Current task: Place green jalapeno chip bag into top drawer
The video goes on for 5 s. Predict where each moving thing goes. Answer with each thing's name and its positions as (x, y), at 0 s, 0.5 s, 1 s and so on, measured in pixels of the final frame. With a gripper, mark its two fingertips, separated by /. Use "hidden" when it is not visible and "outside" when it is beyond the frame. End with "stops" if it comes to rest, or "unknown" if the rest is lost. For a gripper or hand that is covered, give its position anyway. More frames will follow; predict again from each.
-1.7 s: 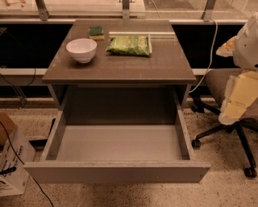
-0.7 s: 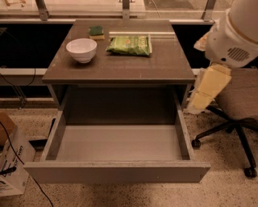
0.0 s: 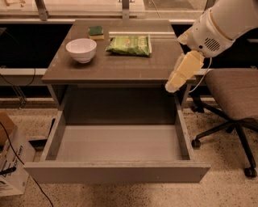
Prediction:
robot gripper with yellow fingers: (170, 90)/(170, 79) (165, 87)/(166, 77) (159, 78)/(160, 68) (151, 66)/(154, 56) (143, 53)/(148, 43) (134, 53)/(138, 43) (125, 53)/(129, 44) (122, 51)/(126, 42) (121, 44)/(125, 38) (121, 44)/(125, 40) (122, 44)/(125, 41)

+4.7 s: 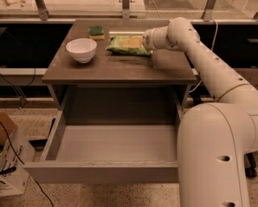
green jalapeno chip bag: (130, 45) (127, 45) (125, 44) (122, 44) (120, 44) (121, 42) (125, 43) (125, 47) (104, 72) (95, 111) (97, 131)
robot gripper with yellow fingers: (121, 44)/(125, 41) (122, 44)/(125, 42) (124, 44)/(126, 42) (124, 44)/(125, 42) (123, 44)/(123, 42) (126, 40)/(126, 38) (131, 37)/(132, 36) (131, 37)/(132, 36) (113, 59)/(114, 57) (104, 101)/(105, 99) (106, 122)/(107, 120)

